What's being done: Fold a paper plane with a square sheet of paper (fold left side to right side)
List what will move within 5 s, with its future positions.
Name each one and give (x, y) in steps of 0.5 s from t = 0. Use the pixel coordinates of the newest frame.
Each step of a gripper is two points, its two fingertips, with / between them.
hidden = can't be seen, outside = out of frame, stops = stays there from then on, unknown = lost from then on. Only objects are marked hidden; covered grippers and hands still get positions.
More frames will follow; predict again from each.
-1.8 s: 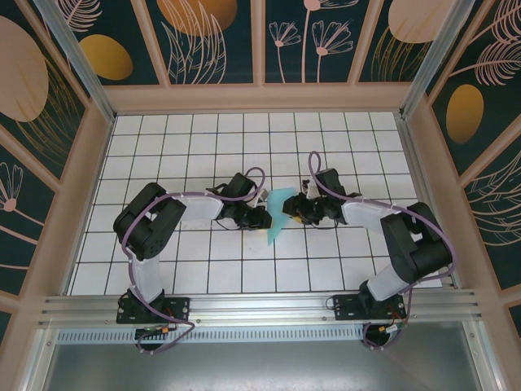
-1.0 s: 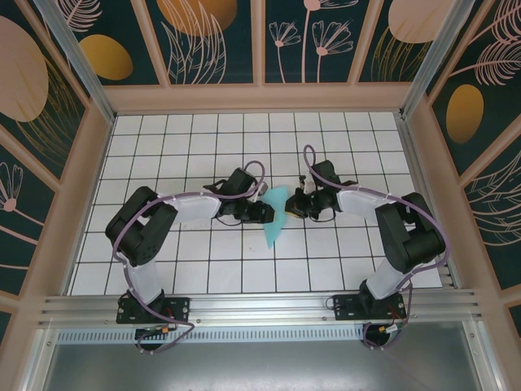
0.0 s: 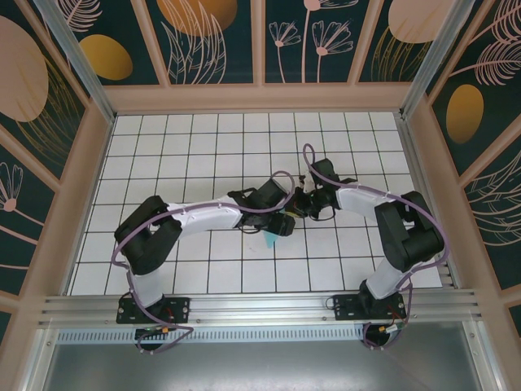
robot's left gripper: (272, 222)/(289, 227) (270, 224)/(285, 229) (273, 226)/(279, 228) (277, 225)/(277, 226) (275, 224)/(275, 224) (272, 222)/(273, 222) (274, 221)/(274, 221) (272, 223)/(272, 223) (272, 224)/(272, 224) (270, 225)/(273, 222) (265, 216)/(271, 212)
robot's right gripper: (285, 211)/(286, 211) (284, 211)/(284, 211) (283, 210)/(285, 212) (286, 205)/(295, 211) (301, 191)/(313, 198) (294, 203)/(306, 208) (282, 204)/(293, 210) (279, 204)/(289, 210) stops

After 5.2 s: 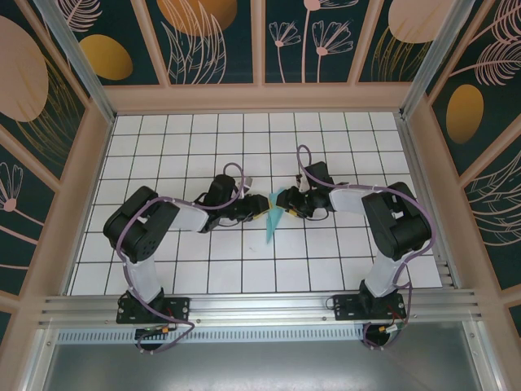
robot's left gripper: (266, 210)/(271, 206) (270, 207)/(271, 206) (271, 207)/(272, 206) (273, 203)/(273, 202) (276, 200)/(276, 200) (276, 201)/(277, 201) (276, 200)/(276, 200) (275, 199)/(276, 199) (275, 199)/(275, 199) (272, 197)/(276, 197) (260, 198)/(265, 198)
robot's right gripper: (277, 205)/(286, 210) (277, 205)/(286, 210) (277, 204)/(287, 209) (288, 204)/(298, 209) (287, 200)/(296, 206) (288, 197)/(294, 201) (283, 190)/(287, 193) stops

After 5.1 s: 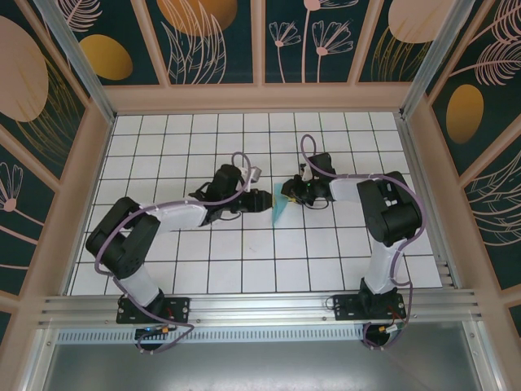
robot's left gripper: (268, 201)/(274, 201) (282, 215)/(287, 215) (280, 219)/(286, 219) (281, 222)/(287, 222) (281, 222)/(284, 222) stops
robot's right gripper: (282, 193)/(286, 196) (282, 193)/(286, 196) (282, 193)/(286, 196) (282, 193)/(286, 196) (281, 191)/(286, 194) (284, 202)/(285, 203) (278, 204)/(279, 205) (281, 200)/(282, 201) (283, 195)/(285, 196) (289, 185)/(290, 185) (296, 176)/(298, 177)

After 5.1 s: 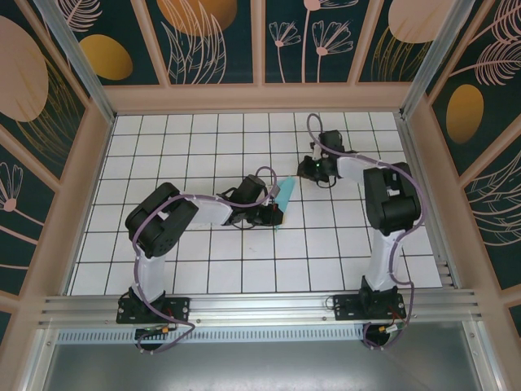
robot's left gripper: (282, 221)/(283, 221) (282, 221)/(283, 221) (281, 223)/(282, 223) (279, 228)/(279, 228) (274, 240)/(274, 240) (286, 214)/(286, 214) (282, 224)/(283, 224) stops
robot's right gripper: (299, 173)/(301, 174) (284, 185)/(287, 186) (283, 192)/(285, 193) (282, 193)/(284, 193) (282, 191)/(284, 192) (283, 191)/(285, 191) (283, 191)/(285, 191) (284, 190)/(285, 191) (275, 205)/(276, 205) (277, 206)/(278, 206) (290, 189)/(290, 189)

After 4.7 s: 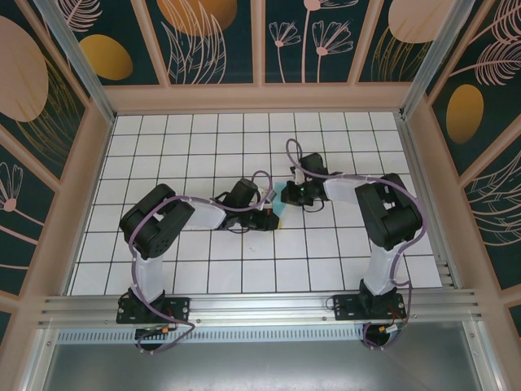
light blue paper plane: (281, 200) (282, 199) (281, 200) (280, 203) (271, 200) (271, 202) (282, 208) (283, 208) (281, 206) (268, 188) (260, 176)
robot's left gripper: (279, 226)/(280, 226) (279, 226)/(280, 226) (276, 225)/(281, 225) (243, 179)/(258, 178) (223, 182)/(242, 179) (215, 176)/(235, 173) (213, 176)/(235, 173) (206, 178)/(234, 173) (204, 178)/(231, 174) (198, 178)/(226, 173) (183, 178)/(213, 173)
robot's right gripper: (282, 199)/(283, 199) (295, 181)/(295, 182) (305, 168)/(311, 170) (285, 179)/(301, 185) (287, 204)/(289, 205) (276, 195)/(276, 195) (293, 204)/(301, 206) (278, 204)/(293, 205) (276, 215)/(285, 216) (271, 198)/(271, 198) (256, 183)/(257, 183)

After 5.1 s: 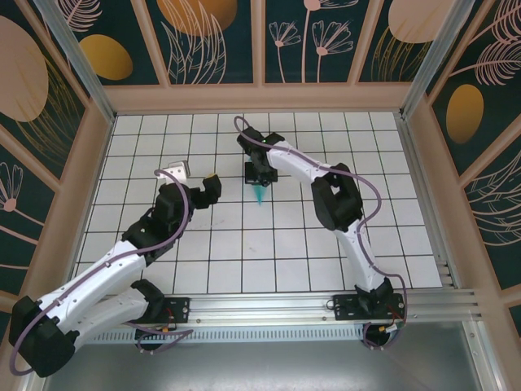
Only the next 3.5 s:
robot's left gripper: (182, 180)/(212, 176) (182, 180)/(213, 176) (183, 181)/(213, 177) (184, 183)/(213, 177) (149, 176)/(175, 162) (126, 180)/(155, 165) (126, 189)/(155, 177) (136, 185)/(166, 178)
robot's right gripper: (258, 183)/(259, 183) (257, 185)/(261, 185) (256, 186)/(266, 186) (252, 172)/(269, 171) (311, 160)/(340, 163) (372, 174)/(400, 187) (363, 179)/(389, 187) (346, 180)/(373, 182)

